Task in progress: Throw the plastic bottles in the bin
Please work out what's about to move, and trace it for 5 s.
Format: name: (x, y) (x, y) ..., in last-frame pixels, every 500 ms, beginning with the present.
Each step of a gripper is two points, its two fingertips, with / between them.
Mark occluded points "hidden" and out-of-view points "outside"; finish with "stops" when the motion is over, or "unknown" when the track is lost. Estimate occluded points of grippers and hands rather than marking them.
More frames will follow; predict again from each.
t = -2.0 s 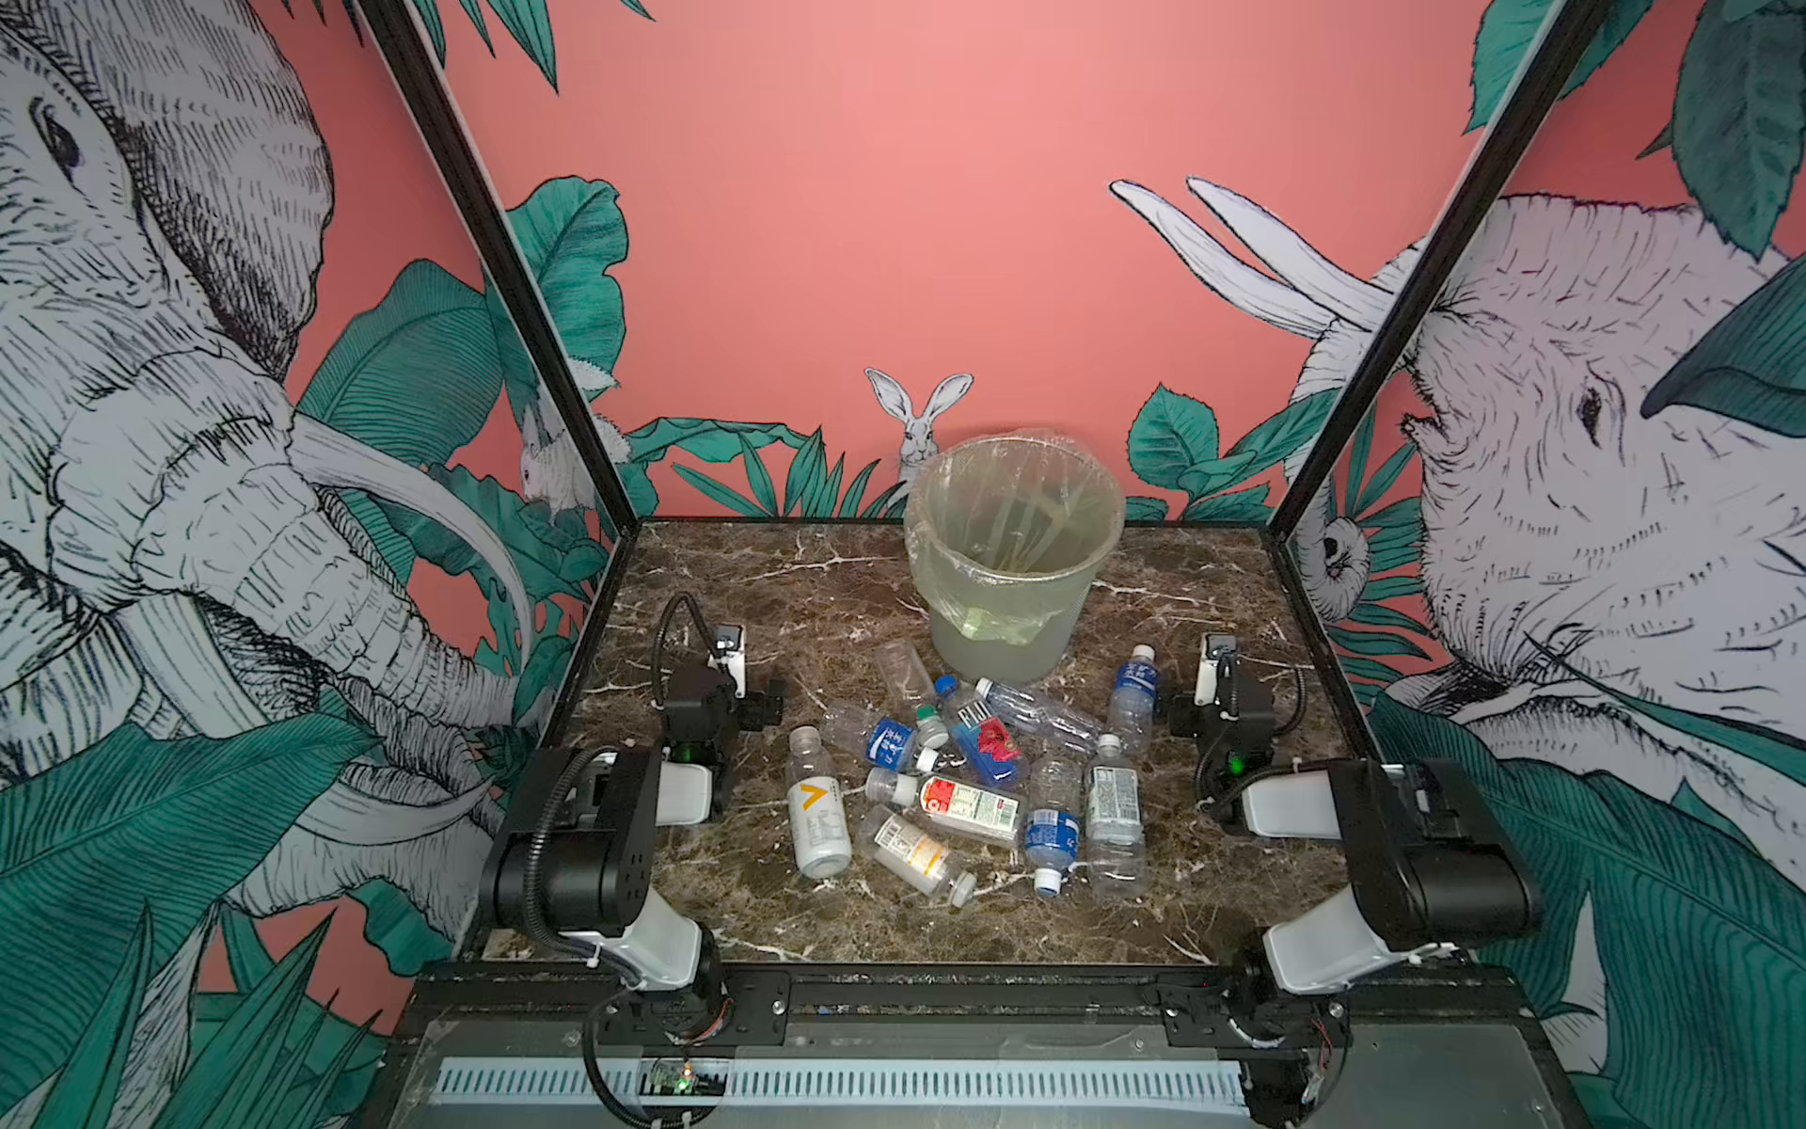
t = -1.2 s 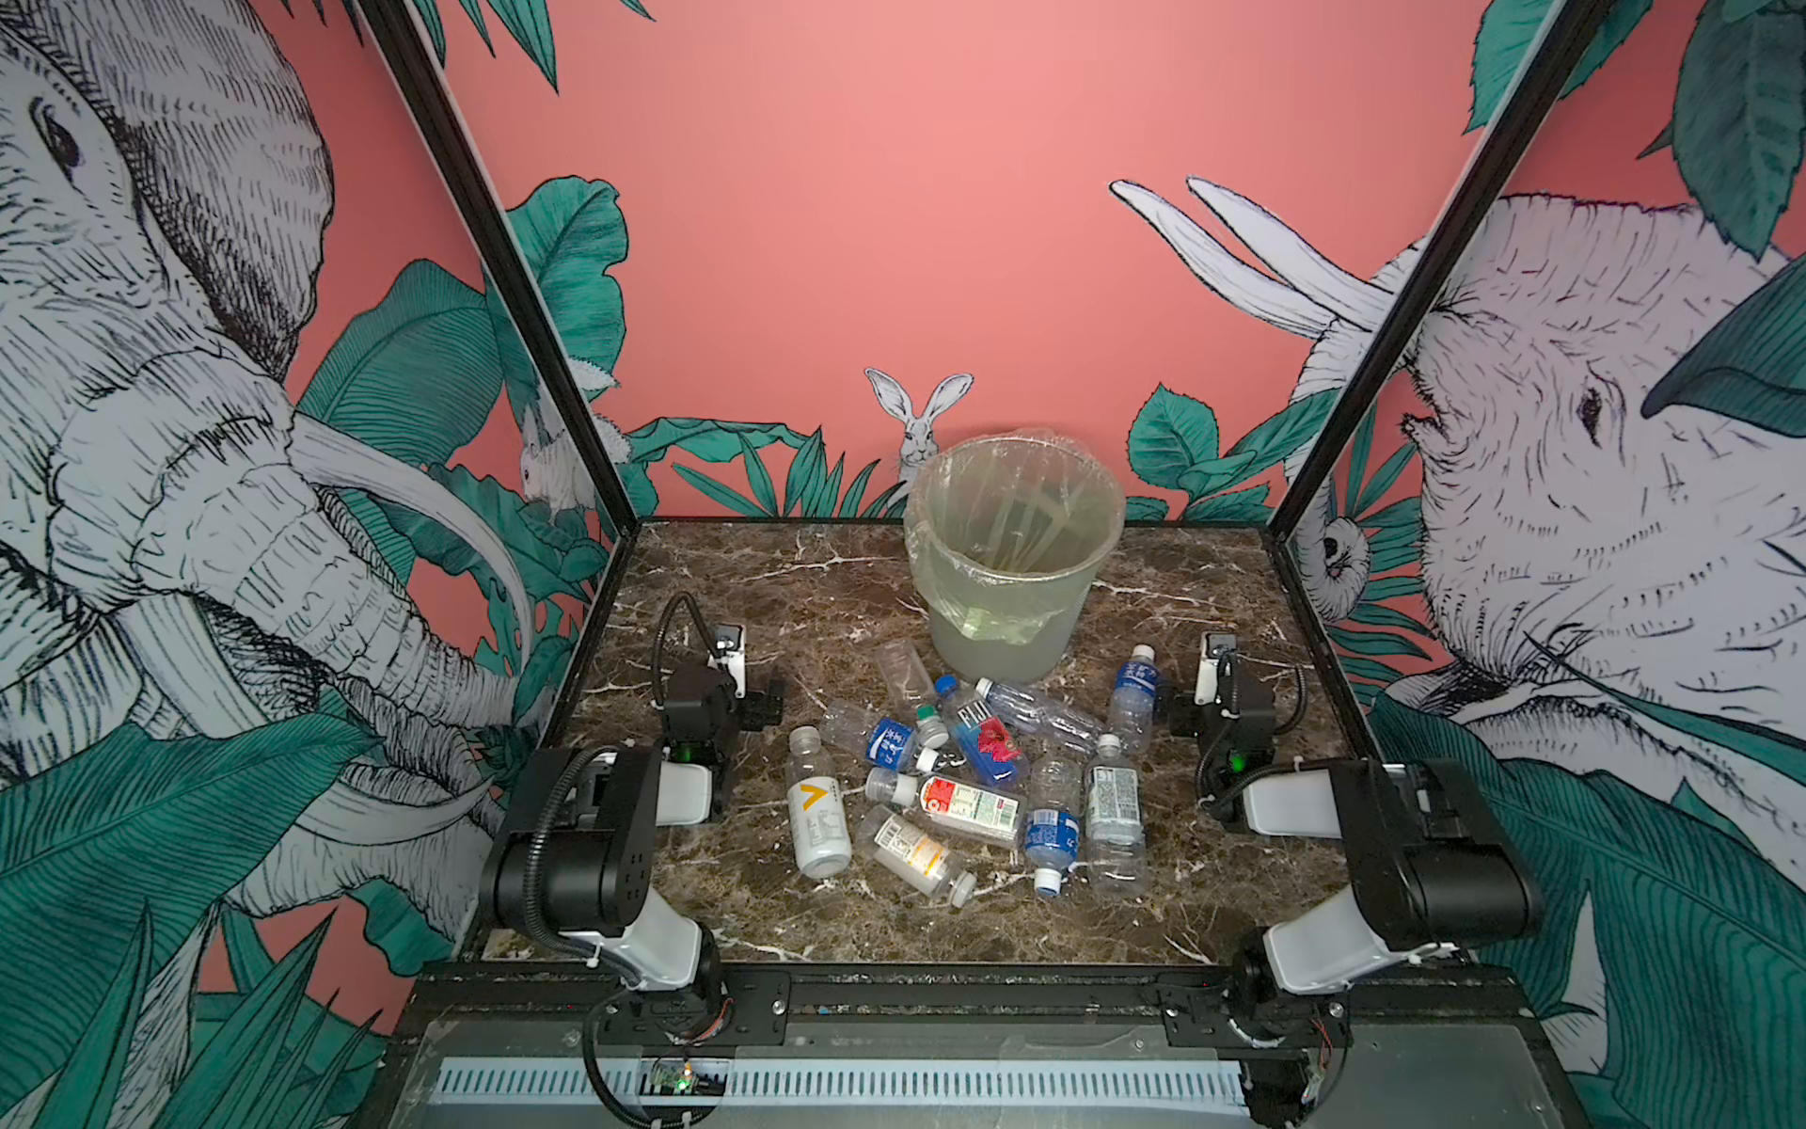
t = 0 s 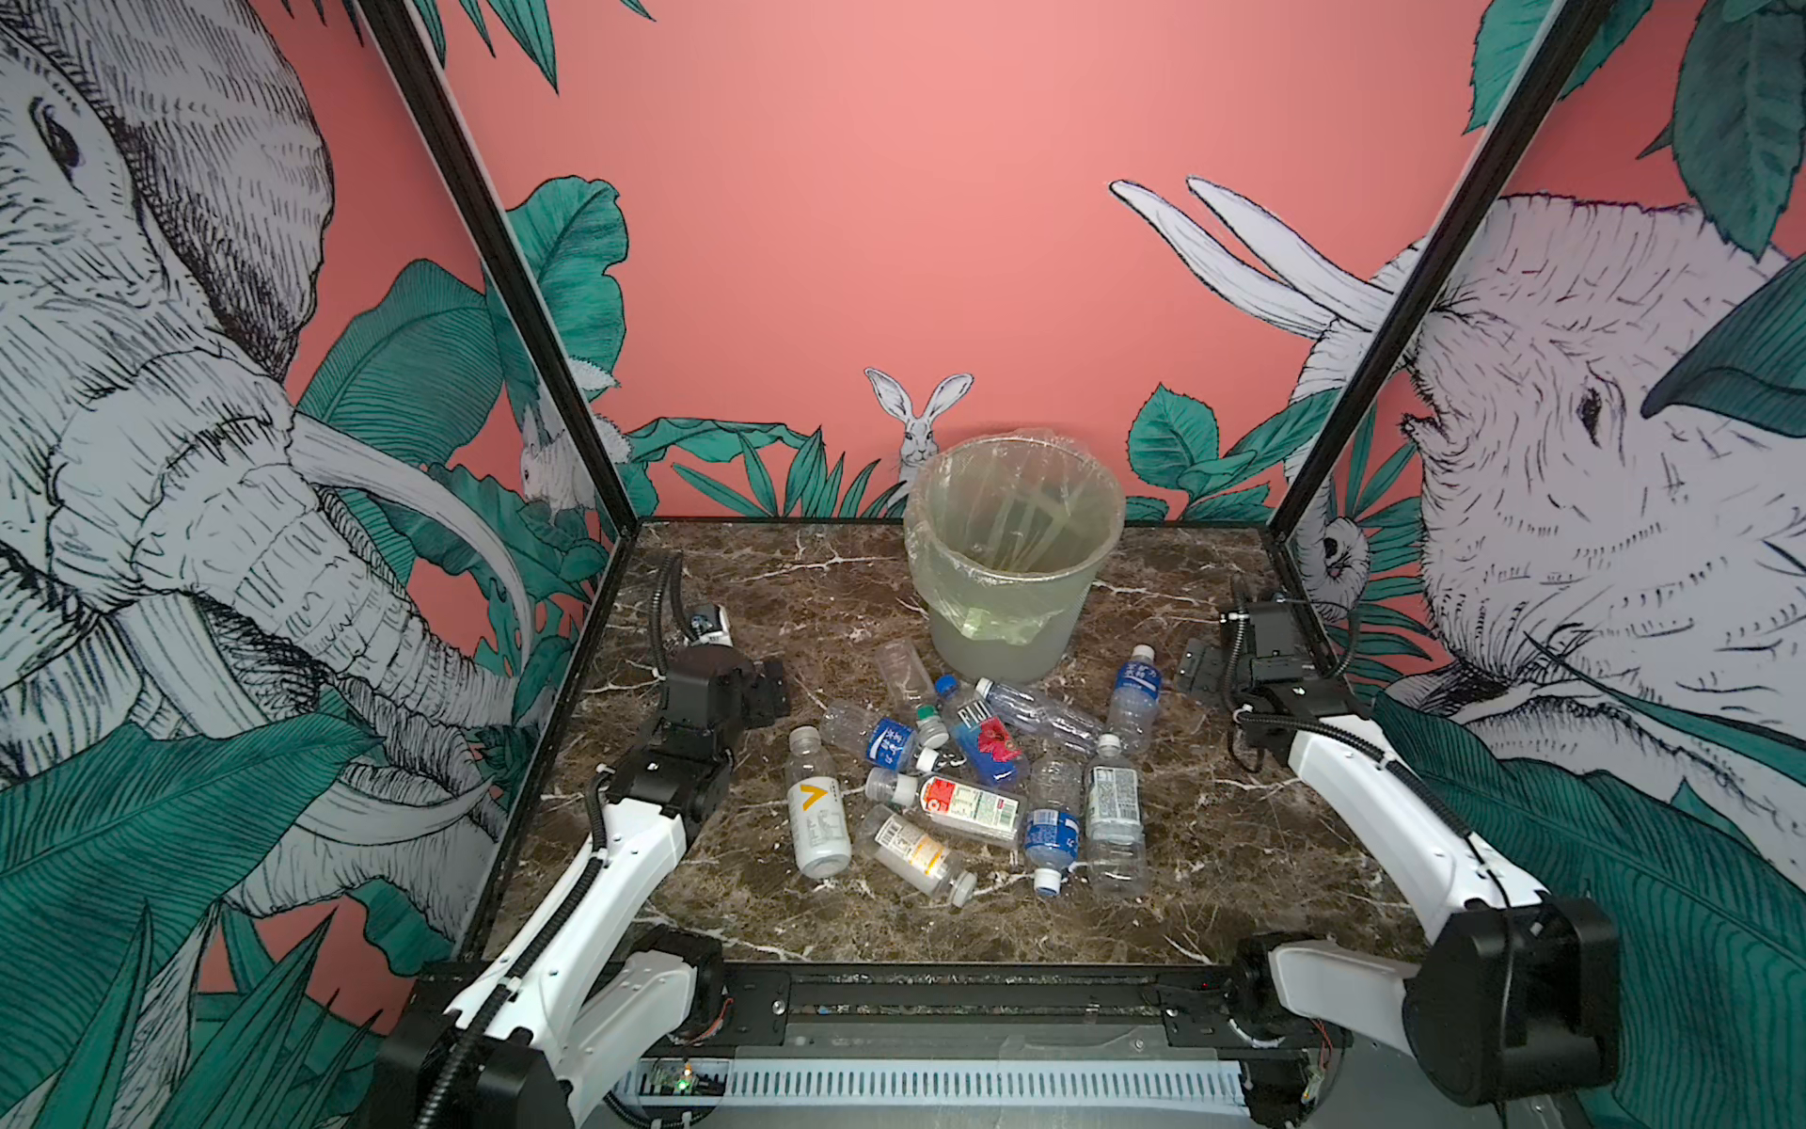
bottle with white and yellow V label: (816, 807) (816, 807) (816, 807) (808, 806) (796, 791) (802, 724) (859, 642) (987, 552) hidden hidden hidden
left gripper: (790, 708)/(782, 663) (818, 799)/(816, 745) (841, 827)/(830, 776) (836, 835)/(814, 789) (821, 826)/(784, 798) (826, 780)/(789, 757) (866, 686)/(841, 659) (941, 553)/(950, 511) (937, 544)/(957, 490) (899, 656)/(920, 604) (883, 725)/(903, 677)
right gripper: (1179, 686)/(1188, 641) (1165, 731)/(1168, 683) (1163, 742)/(1165, 692) (1153, 754)/(1157, 703) (1146, 756)/(1151, 705) (1131, 760)/(1134, 709) (1130, 746)/(1136, 695) (1135, 733)/(1141, 680) (1141, 726)/(1147, 677) (1120, 750)/(1119, 700) (1097, 817)/(1110, 767)

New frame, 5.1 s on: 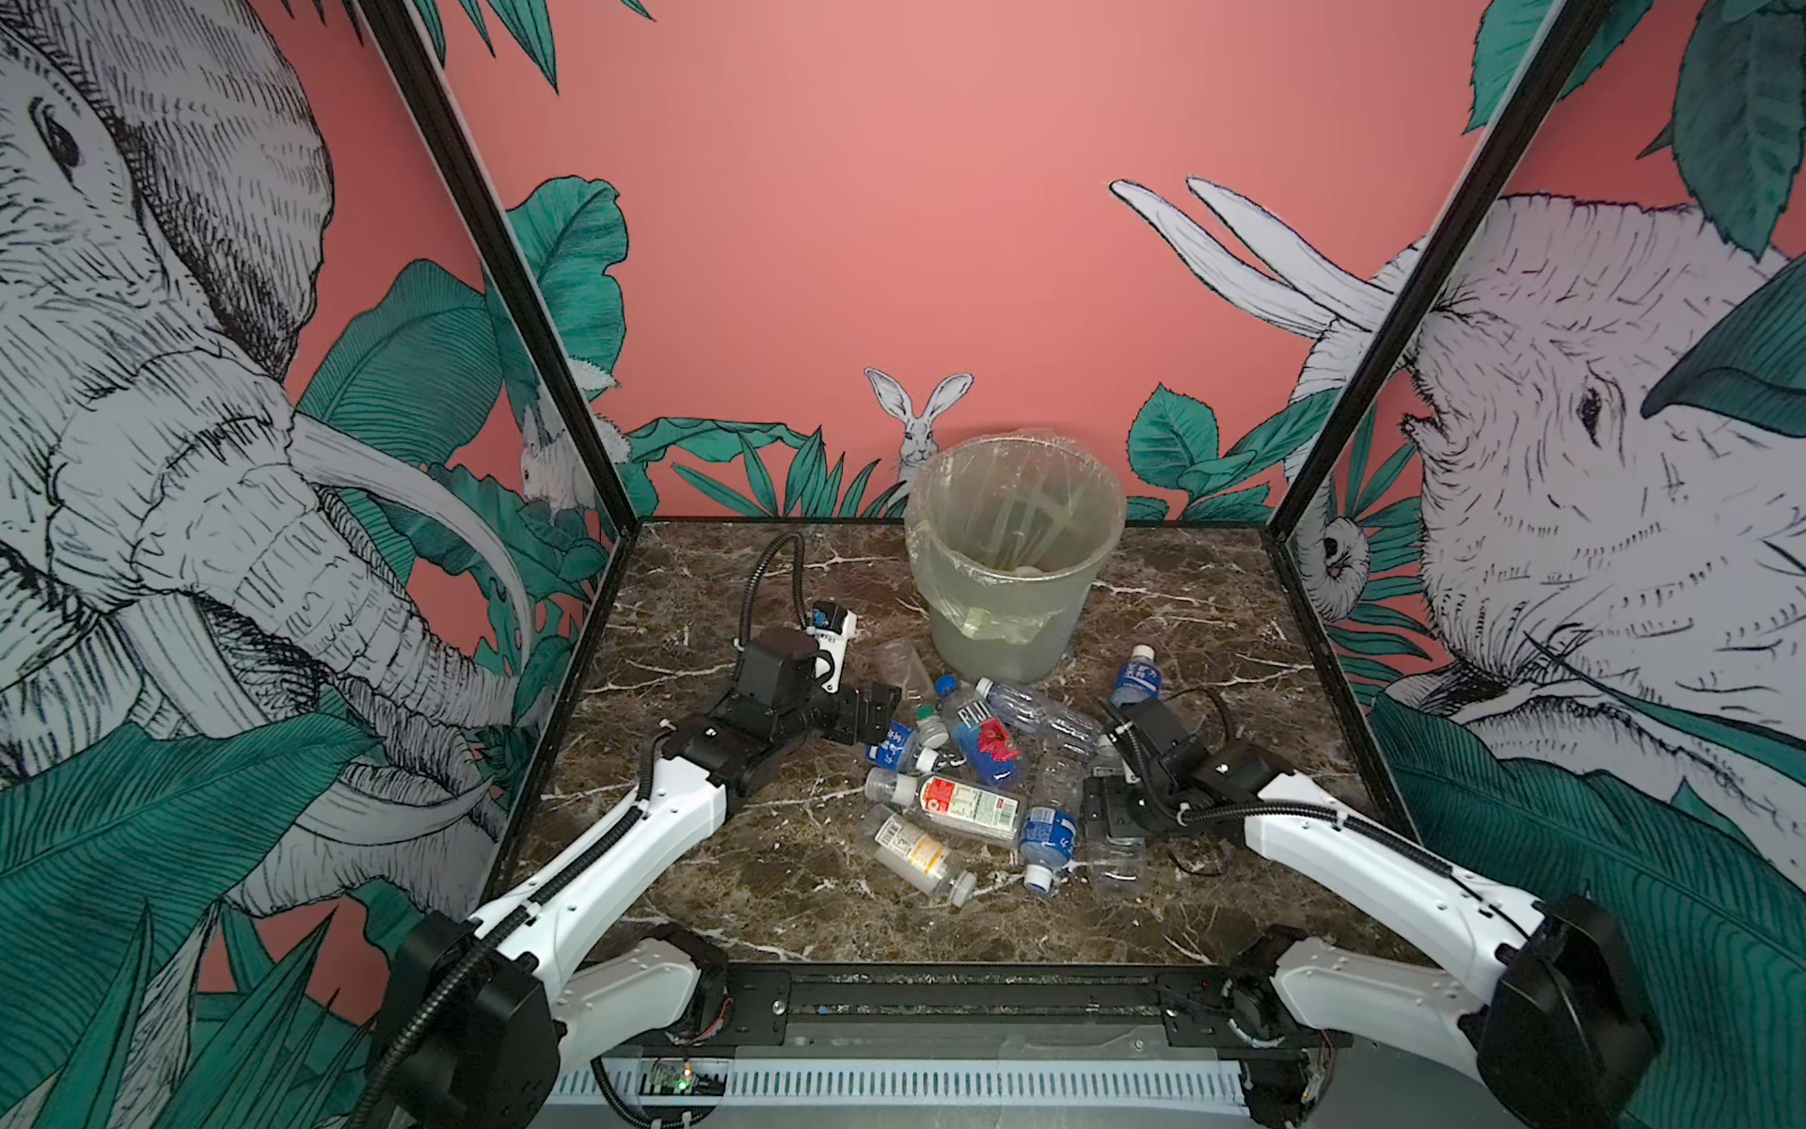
clear bottle with pale green label: (1115, 816) (1113, 816) (1127, 808) (1135, 729) (1126, 592) (1026, 509) (989, 569) stops
left gripper: (880, 737)/(900, 689) (880, 753)/(899, 705) (882, 764)/(899, 716) (883, 769)/(900, 721) (883, 770)/(900, 722) (881, 771)/(897, 720) (874, 761)/(886, 710) (870, 757)/(883, 705) (869, 767)/(882, 713) (854, 778)/(865, 724) (837, 788)/(844, 734)
right gripper: (1092, 833)/(1109, 782) (1091, 837)/(1128, 806) (1104, 834)/(1149, 820) (1111, 770)/(1153, 756) (1098, 648)/(1134, 627) (1030, 511)/(1052, 471) (1054, 588)/(1051, 526) (1066, 690)/(1061, 630) (1041, 790)/(1024, 739) (991, 859)/(957, 819) (941, 892)/(904, 854)

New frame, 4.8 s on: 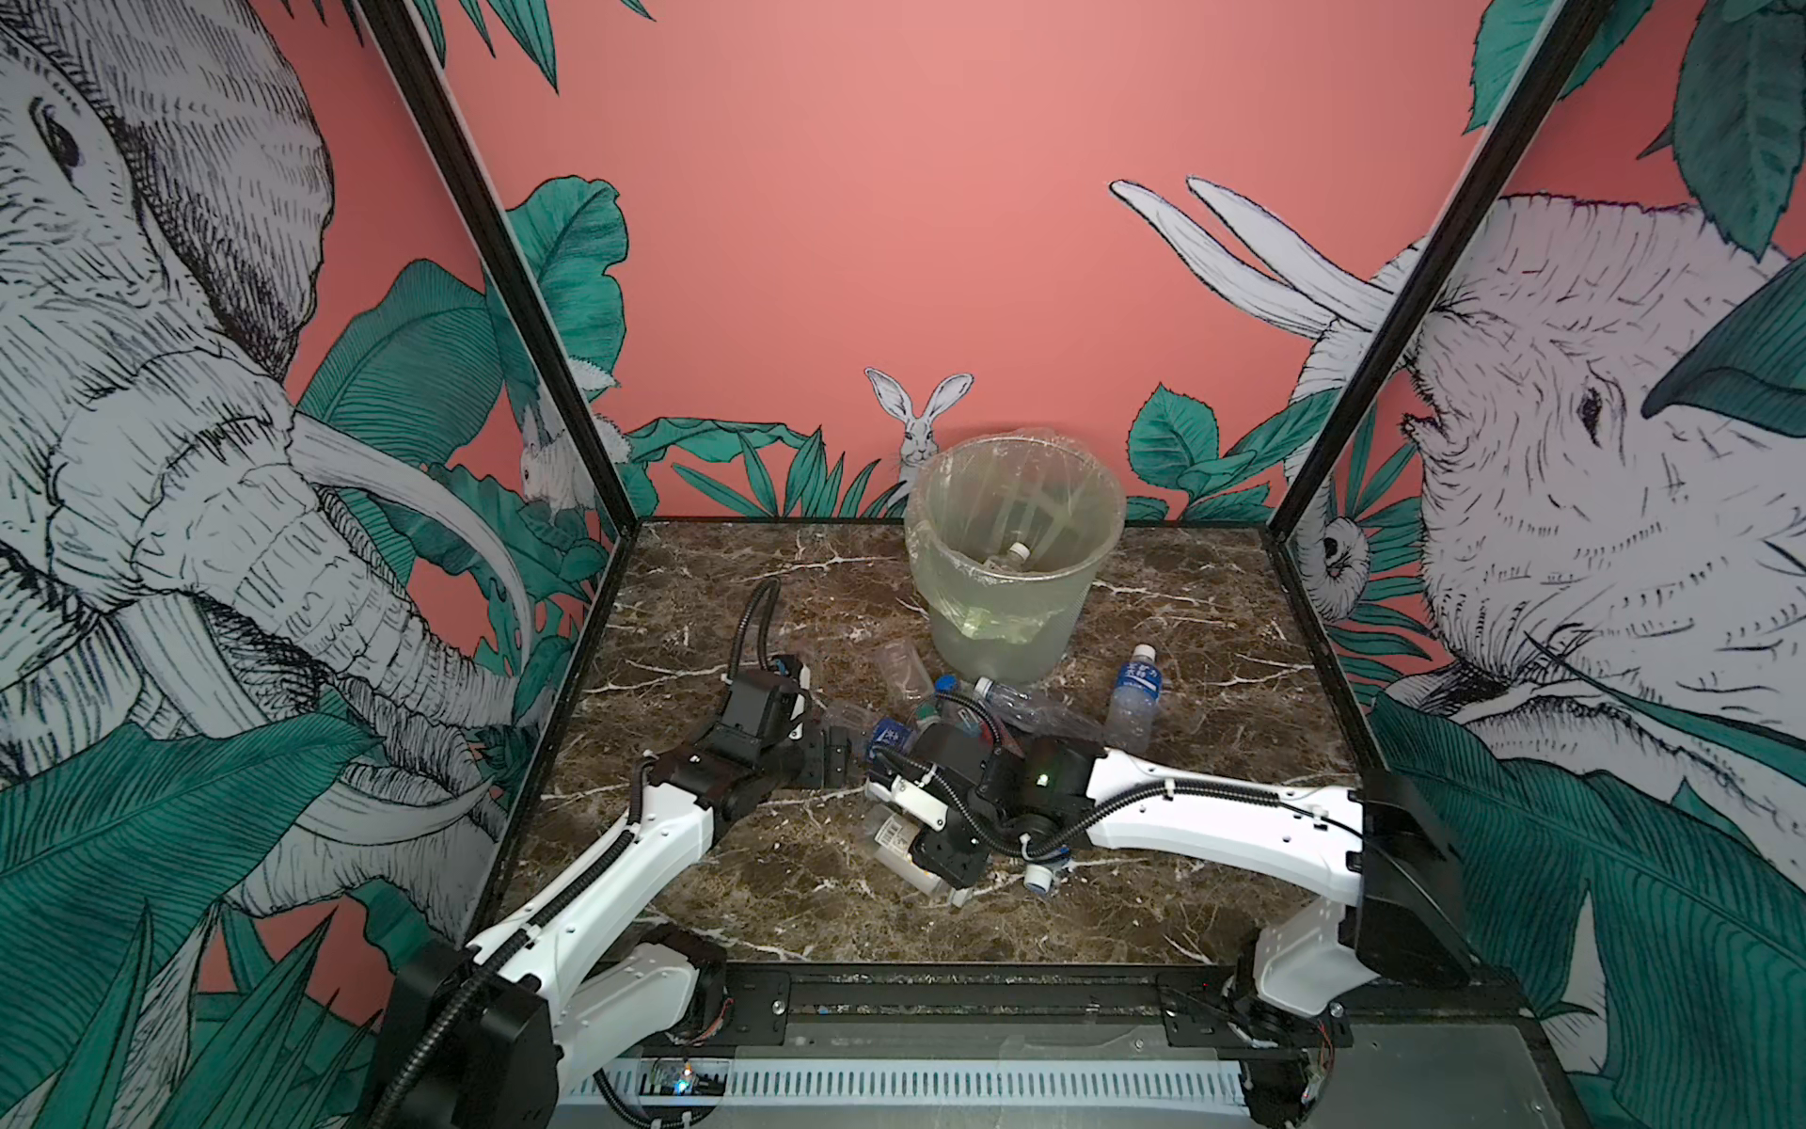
small bottle with orange label: (917, 855) (917, 855) (914, 854) (911, 854) (929, 842) (1004, 780) (1068, 647) (1049, 500) hidden hidden hidden
right gripper: (954, 886)/(914, 850) (921, 901)/(889, 860) (912, 897)/(898, 851) (909, 892)/(911, 845) (929, 881)/(941, 841) (1006, 838)/(1030, 807) (1061, 713)/(1094, 690) (1049, 520)/(1071, 485) (1042, 560)/(1036, 499) (1013, 719)/(994, 672) (976, 827)/(957, 781)

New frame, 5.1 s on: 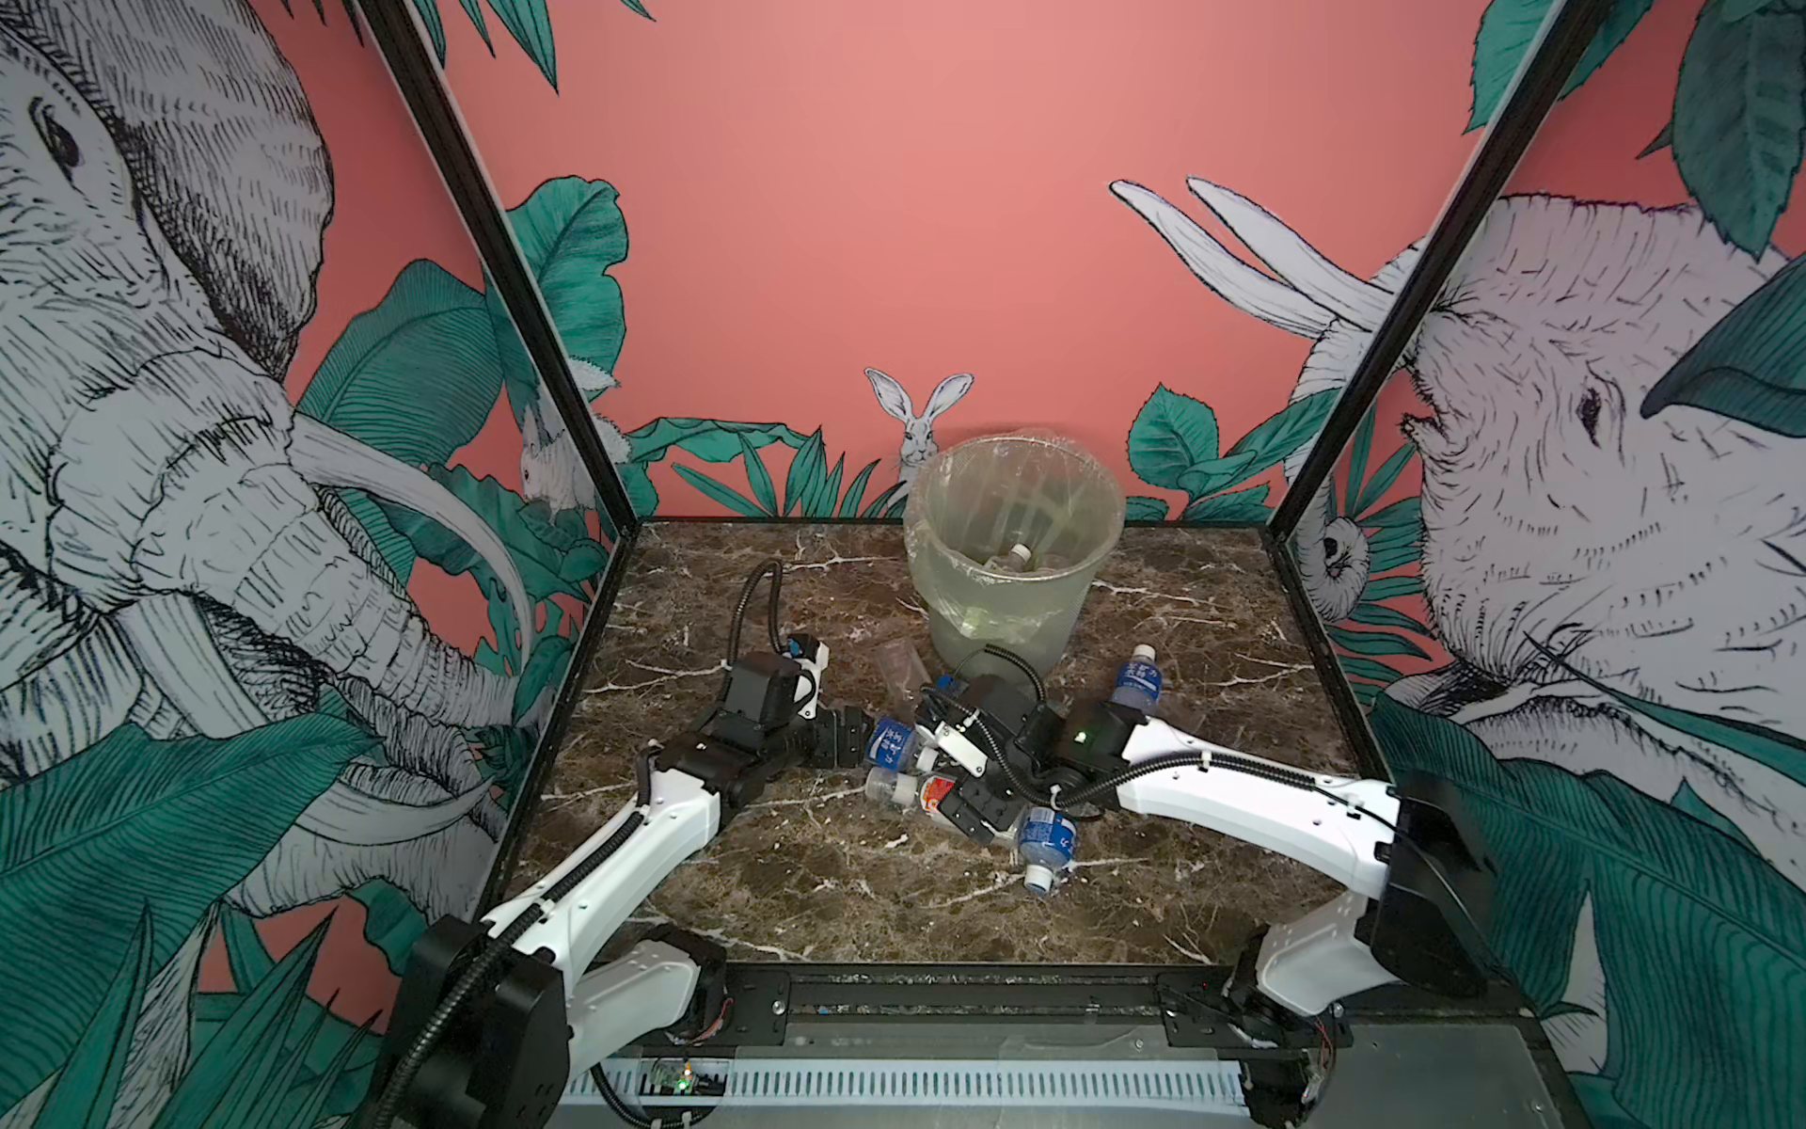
bottle with red and white label: (951, 804) (951, 804) (943, 810) (937, 819) (950, 816) (993, 779) (1059, 730) (1120, 579) (1041, 572) (996, 566) (1004, 563)
right gripper: (971, 838)/(954, 790) (957, 850)/(959, 796) (954, 852)/(968, 804) (948, 858)/(971, 816) (968, 860)/(991, 822) (1014, 839)/(1043, 811) (1067, 805)/(1103, 782) (1101, 672)/(1143, 652) (1074, 592)/(1088, 544) (1063, 590)/(1060, 526) (1076, 703)/(1073, 640)

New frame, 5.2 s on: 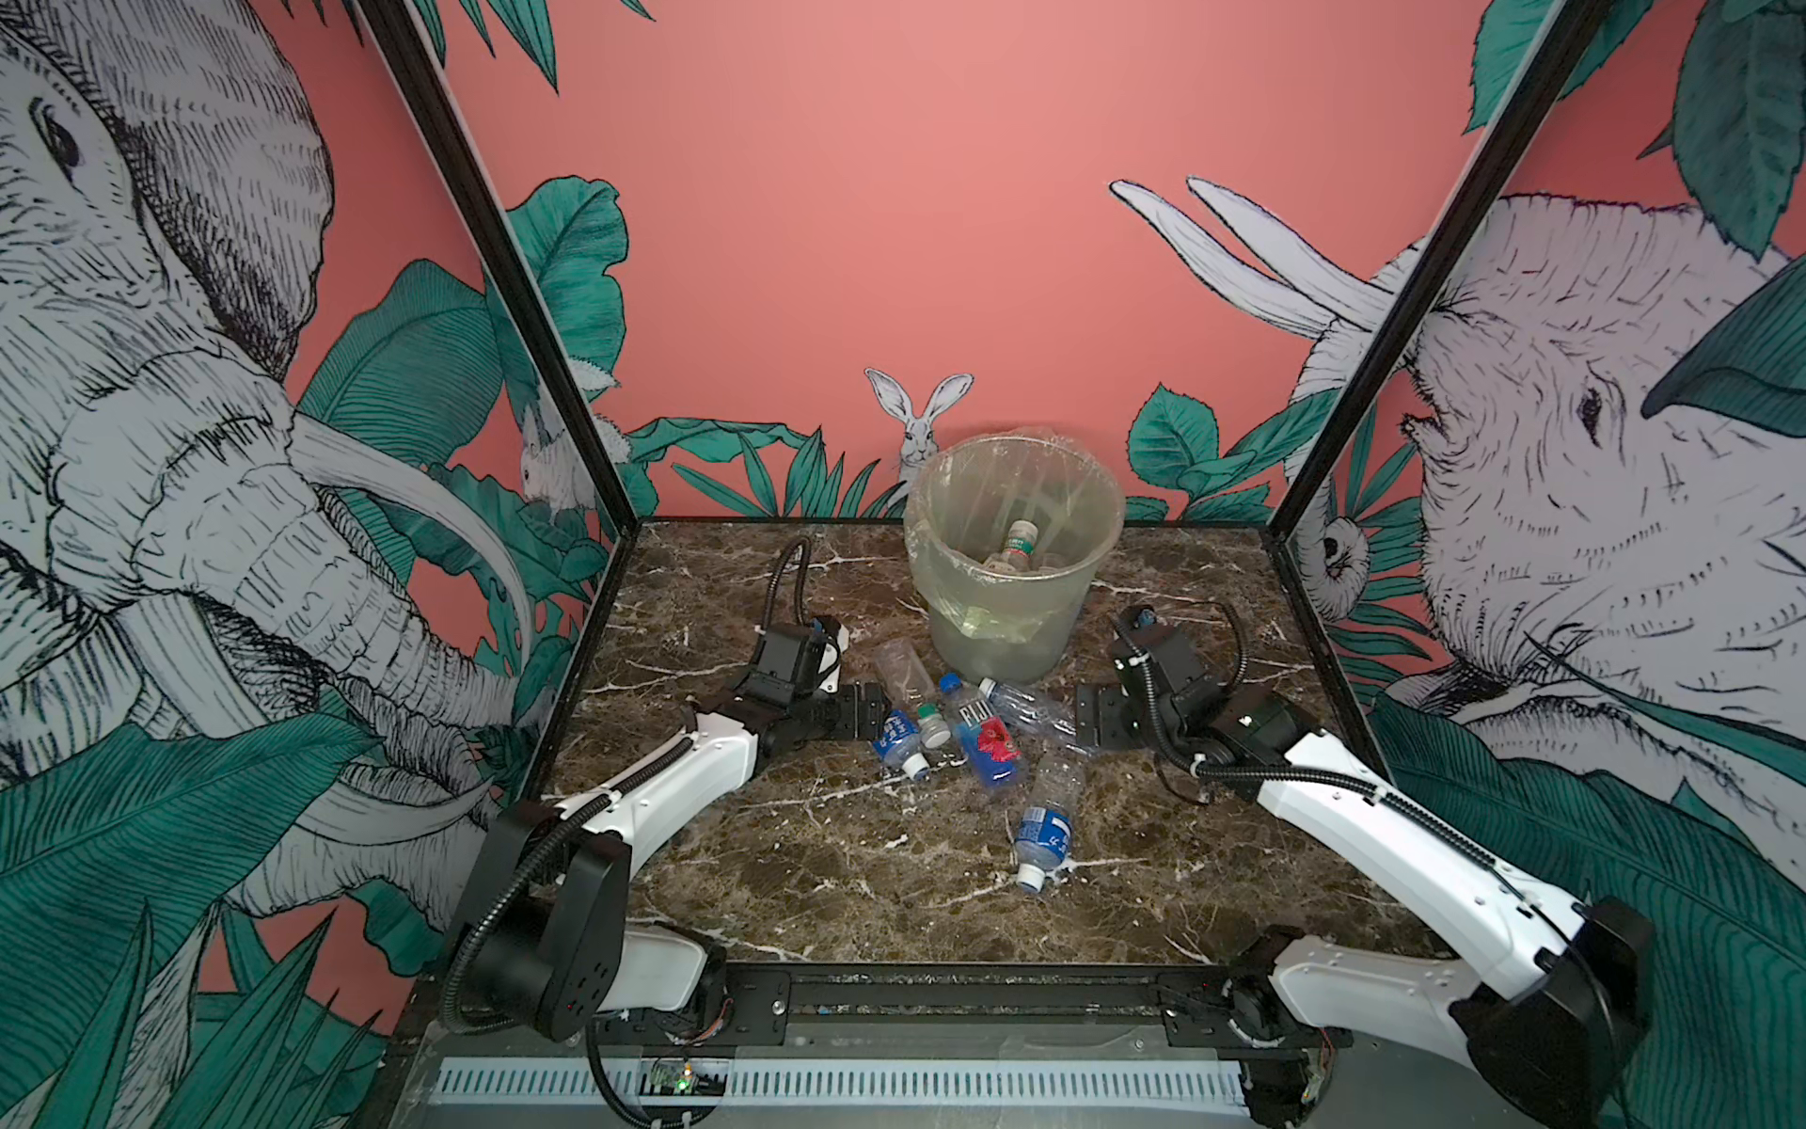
clear bottle with blue label: (1047, 824) (1046, 824) (1044, 824) (1053, 827) (1060, 832) (1072, 824) (1082, 794) (1078, 673) (1046, 578) hidden hidden
right gripper: (1081, 748)/(1078, 686) (1041, 790)/(1051, 744) (1019, 821)/(1058, 796) (1027, 824)/(1075, 813) (1034, 824)/(1080, 813) (1047, 835)/(1092, 824) (1063, 825)/(1108, 813) (1059, 707)/(1104, 692) (1015, 566)/(1028, 526) (1049, 555)/(1044, 492) (1115, 633)/(1112, 574)

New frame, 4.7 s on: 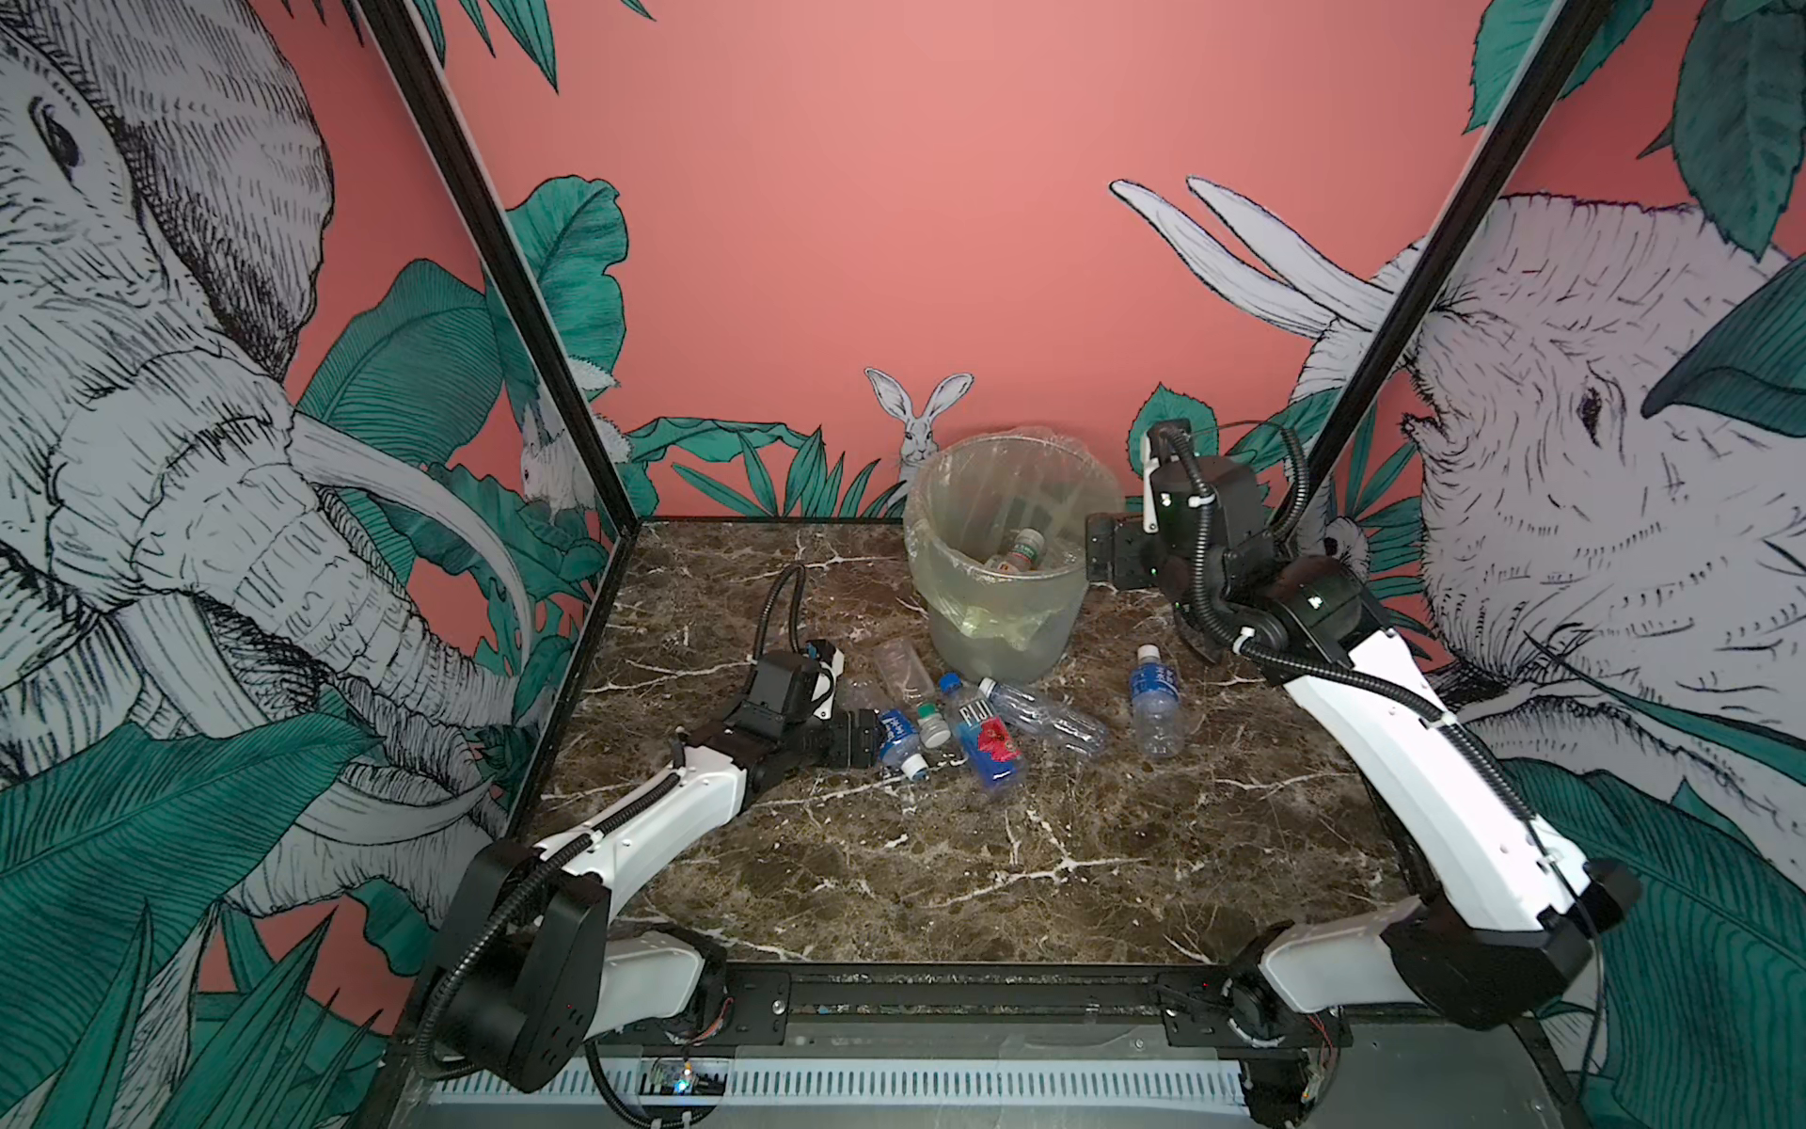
clear bottle with blue label: (886, 731) (885, 731) (878, 733) (854, 743) (839, 752) (831, 756) (832, 745) (826, 717) (884, 561) (1008, 488) (1030, 522)
left gripper: (872, 762)/(878, 711) (879, 748)/(888, 701) (867, 738)/(895, 706) (843, 746)/(880, 722) (822, 755)/(868, 739) (812, 761)/(859, 754) (812, 758)/(858, 750) (806, 741)/(851, 730) (870, 597)/(911, 575) (984, 485)/(1011, 433) (954, 544)/(977, 486)
right gripper: (1089, 584)/(1086, 517) (1125, 659)/(1122, 602) (1131, 702)/(1128, 644) (1127, 712)/(1126, 658) (1122, 717)/(1122, 660) (1116, 729)/(1116, 672) (1110, 745)/(1110, 693) (1107, 748)/(1107, 695) (1106, 748)/(1106, 694) (1111, 745)/(1111, 694) (1114, 732)/(1116, 679)

